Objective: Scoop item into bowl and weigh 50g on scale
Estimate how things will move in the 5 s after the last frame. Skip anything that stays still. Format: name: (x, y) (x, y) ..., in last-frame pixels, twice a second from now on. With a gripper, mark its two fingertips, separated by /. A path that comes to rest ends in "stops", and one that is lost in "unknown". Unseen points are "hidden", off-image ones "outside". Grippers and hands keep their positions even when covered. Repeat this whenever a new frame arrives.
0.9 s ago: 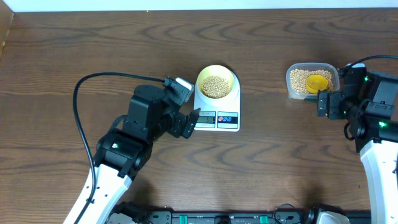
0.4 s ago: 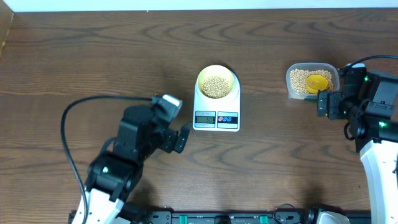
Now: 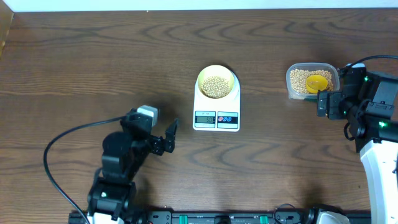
robot's left gripper: (146, 110)/(176, 120) (128, 111)/(160, 116) (109, 117)/(142, 117) (107, 126)/(139, 122) (105, 130)/(134, 123) stops
robot's right gripper: (319, 94)/(356, 92) (319, 94)/(356, 92) (319, 94)/(356, 92) (319, 94)/(356, 92) (319, 94)/(356, 92) (319, 94)/(356, 92) (319, 94)/(356, 92) (319, 94)/(356, 92) (319, 93)/(355, 90) (297, 108)/(332, 101) (291, 124)/(325, 117)

